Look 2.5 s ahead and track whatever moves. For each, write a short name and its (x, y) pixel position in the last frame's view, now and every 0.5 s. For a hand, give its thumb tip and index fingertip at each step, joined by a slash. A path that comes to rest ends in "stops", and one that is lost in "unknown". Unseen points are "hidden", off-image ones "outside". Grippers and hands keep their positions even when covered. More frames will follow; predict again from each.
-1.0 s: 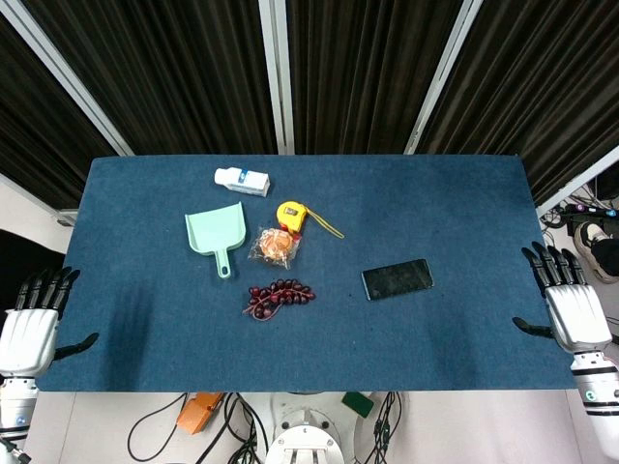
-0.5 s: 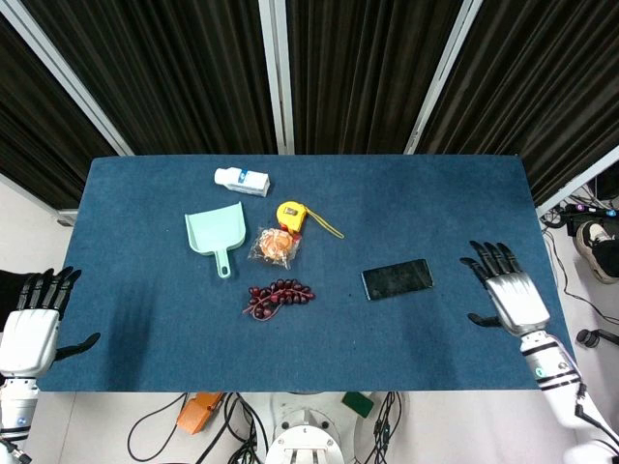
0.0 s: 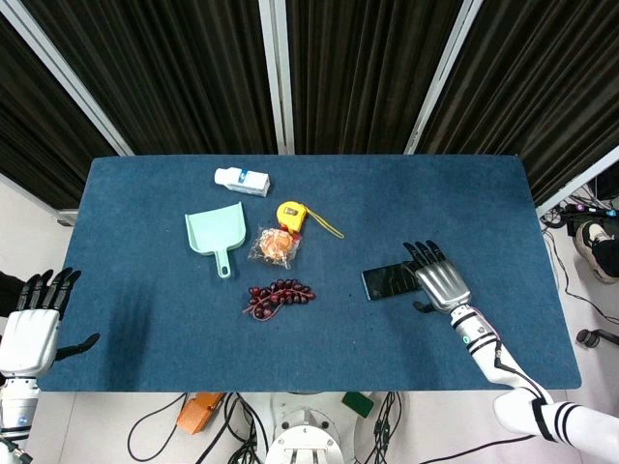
smartphone with teal back: (398, 279) (398, 279) (395, 276) (396, 272) (396, 268) (390, 252)
right robot hand: (415, 304)/(402, 263) (410, 297)/(399, 260) (405, 289)/(394, 257) (407, 281)/(394, 256) (407, 275)/(395, 254) (402, 258)/(391, 237)

